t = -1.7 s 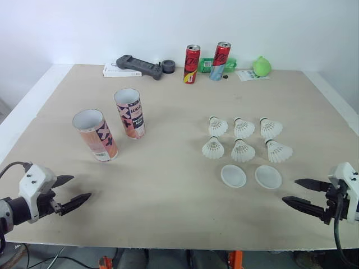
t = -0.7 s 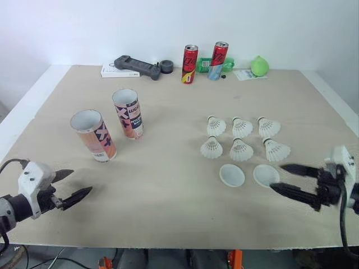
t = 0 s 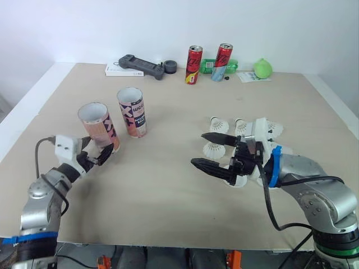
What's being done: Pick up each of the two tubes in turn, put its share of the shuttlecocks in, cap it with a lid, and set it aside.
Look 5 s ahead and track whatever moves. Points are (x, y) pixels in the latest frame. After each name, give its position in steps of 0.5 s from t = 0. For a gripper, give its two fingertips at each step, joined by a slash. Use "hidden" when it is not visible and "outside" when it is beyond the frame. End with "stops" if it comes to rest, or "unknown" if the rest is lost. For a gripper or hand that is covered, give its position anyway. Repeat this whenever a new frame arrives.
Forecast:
pink shuttlecock tube: (100, 129) (99, 129) (98, 130) (100, 131) (102, 132) (104, 133) (107, 138) (115, 144) (121, 144) stops
pink shuttlecock tube: (132, 113) (132, 113) (131, 113) (131, 113) (131, 113) (131, 113) (129, 113) (126, 114) (123, 114) stops
white shuttlecock: (214, 148) (213, 148) (213, 147) (213, 147) (213, 144) (208, 138) (188, 129) (154, 122) (135, 137) hidden hidden
white shuttlecock: (218, 126) (218, 126) (217, 126) (217, 126) (215, 126) (209, 125) (204, 123) (202, 123) (200, 123) stops
white shuttlecock: hidden hidden (242, 150) (242, 150) (242, 150) (242, 150) (242, 150) hidden hidden hidden (234, 147)
white shuttlecock: (243, 128) (243, 128) (243, 128) (243, 128) (243, 128) (243, 128) (243, 128) hidden (237, 126) stops
white round lid: (234, 176) (234, 176) (233, 176) hidden hidden hidden hidden (230, 175) (228, 174) stops
left gripper: (91, 137)/(113, 144) (92, 132)/(115, 139) (93, 129)/(118, 135) (95, 130)/(120, 136) (98, 131)/(122, 137) (100, 132)/(124, 138) (101, 138)/(125, 147) (105, 144)/(125, 157) (110, 145)/(125, 159) stops
right gripper: (201, 135)/(191, 161) (202, 147)/(188, 168) (205, 154)/(187, 170) (212, 146)/(190, 154) (216, 143)/(199, 146) (209, 145)/(204, 146) (194, 137)/(188, 139) (166, 130)/(161, 135) (152, 140)/(147, 146) (177, 131)/(164, 136) (202, 122)/(182, 127)

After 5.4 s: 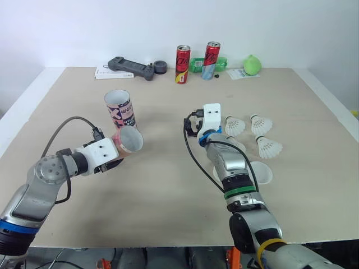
pink shuttlecock tube: (122, 144) (122, 144) (124, 143) (123, 143) (125, 144) (127, 144) (128, 144) (128, 145) (128, 144) (130, 144) (131, 143)
pink shuttlecock tube: (121, 115) (121, 115) (125, 114) (122, 115) (123, 115) (125, 116) (127, 116) stops
white shuttlecock: (198, 122) (204, 117) (172, 89) (142, 136) (137, 138) (133, 140) (134, 140) (134, 141) (134, 141) hidden hidden
white shuttlecock: (234, 147) (234, 147) (236, 149) hidden hidden (237, 149) (239, 150) (241, 147) (225, 143) (183, 140) (141, 138)
left gripper: (110, 145)/(124, 159) (110, 145)/(124, 159) (112, 143)/(127, 158) (112, 143)/(126, 158) (113, 144)/(127, 158) (114, 144)/(129, 158) (116, 144)/(130, 158) (116, 145)/(130, 159) (116, 144)/(131, 159) stops
right gripper: (208, 118)/(187, 121) (205, 116)/(201, 117) (172, 95)/(168, 96) (150, 141)/(145, 146) (196, 147)/(180, 153) (234, 150)/(210, 157) (240, 147)/(220, 150) (240, 144)/(230, 146) (223, 141)/(218, 145) (184, 135)/(178, 146) (146, 129)/(139, 147)

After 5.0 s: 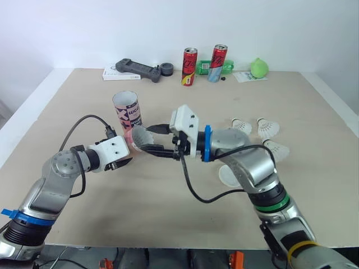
pink shuttlecock tube: (131, 143) (132, 143) (131, 144) (130, 143) (141, 138) (160, 135) (169, 146) (173, 150) stops
white shuttlecock: (141, 138) (139, 139) hidden hidden (145, 129) (160, 121) (170, 133) (174, 138) (174, 138) (174, 138) hidden
white round lid: (232, 176) (232, 176) (232, 176) (232, 176) (233, 177) (234, 177) (233, 175) (220, 163) (198, 144) (180, 129) (177, 131)
left gripper: (118, 143)/(133, 157) (119, 143)/(133, 157) (118, 144)/(133, 158) (118, 144)/(132, 158) (130, 141)/(150, 152) (151, 140)/(177, 147) (160, 148)/(184, 157) (164, 151)/(187, 161) stops
right gripper: (146, 129)/(139, 147) (137, 132)/(136, 142) (131, 138)/(134, 144) (135, 125)/(138, 142) (172, 120)/(176, 150) (222, 146)/(223, 166) (228, 158)/(228, 170) (216, 151)/(216, 159) (192, 131)/(192, 137) (173, 115)/(173, 119) (169, 118)/(169, 122)

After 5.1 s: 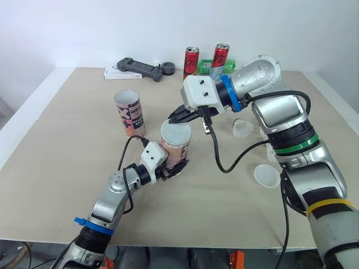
pink shuttlecock tube: (130, 114) (130, 114) (130, 114) (130, 114) (130, 114) (130, 114) (131, 117) (131, 119) (132, 122) stops
white shuttlecock: (242, 127) (242, 128) (242, 128) (242, 128) (242, 128) (243, 128) (242, 130) (241, 132) (239, 134) stops
white round lid: (176, 132) (177, 133) (178, 135) (177, 135) (177, 134) (178, 132) (178, 134) (178, 136) (178, 138) stops
right gripper: (168, 118)/(169, 122) (169, 120)/(170, 124) (169, 122)/(170, 126) (169, 123)/(170, 127) (166, 112)/(172, 131) (171, 109)/(174, 119) (173, 120)/(175, 124) (174, 131)/(175, 135) (173, 140)/(175, 144) (171, 139)/(173, 142) (169, 137)/(171, 140)

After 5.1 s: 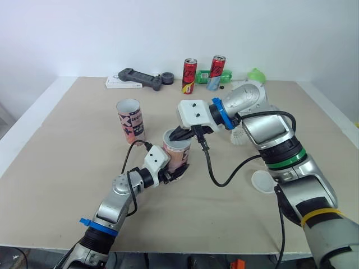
pink shuttlecock tube: (176, 155) (177, 156) (179, 154) (174, 148) (168, 145) (162, 143) (183, 136) (256, 148) (330, 160) (357, 165) (353, 163)
pink shuttlecock tube: (131, 123) (132, 124) (132, 120) (131, 116) (129, 114) (126, 113) (131, 112) (130, 113) stops
white shuttlecock: (239, 134) (239, 136) (243, 134) (248, 130) (247, 128) (243, 127) (247, 128) (245, 128) (244, 127) stops
white round lid: (177, 139) (178, 141) (181, 138) (175, 134) (168, 131) (162, 128) (187, 118) hidden hidden hidden hidden
left gripper: (166, 154)/(189, 164) (167, 155)/(190, 166) (168, 154)/(192, 164) (162, 151)/(184, 167) (147, 150)/(166, 168) (130, 149)/(146, 168) (134, 139)/(151, 159) (174, 141)/(190, 163) (214, 142)/(229, 168) (227, 144)/(242, 170) (213, 141)/(228, 164)
right gripper: (169, 137)/(171, 140) (170, 139)/(171, 142) (173, 129)/(173, 137) (193, 150)/(188, 170) (182, 150)/(172, 171) (163, 145)/(148, 164) (181, 140)/(165, 154) (255, 150)/(238, 156) (329, 160)/(311, 158) (356, 162)/(335, 160) (347, 174)/(320, 168)

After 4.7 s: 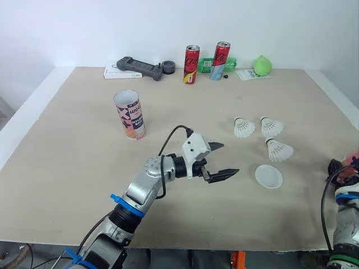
pink shuttlecock tube: (130, 114) (128, 115) (130, 114) (133, 113) (134, 111) (128, 111) (122, 117) (129, 128) (135, 130) (139, 129) (143, 129)
white shuttlecock: (243, 127) (241, 127) (244, 127) (247, 128) (249, 128) (248, 128) (246, 127) (244, 126) (233, 118) (183, 120) (162, 124)
left gripper: (224, 145)/(240, 170) (205, 138)/(220, 160) (174, 131)/(193, 145) (144, 124)/(166, 130) (125, 118)/(149, 119) (117, 117)/(139, 119) (111, 118)/(127, 127) (119, 118)/(127, 137) (126, 119)/(132, 138) (131, 120)/(137, 138) (135, 121)/(140, 139)
right gripper: (355, 160)/(332, 160) (342, 184)/(311, 174) (286, 163)/(262, 164) (231, 142)/(212, 154) (199, 129)/(183, 149) (218, 130)/(197, 145) (244, 129)/(221, 135) (242, 123)/(226, 126) (229, 119)/(223, 119) (185, 126)/(179, 129) (162, 123)/(156, 136)

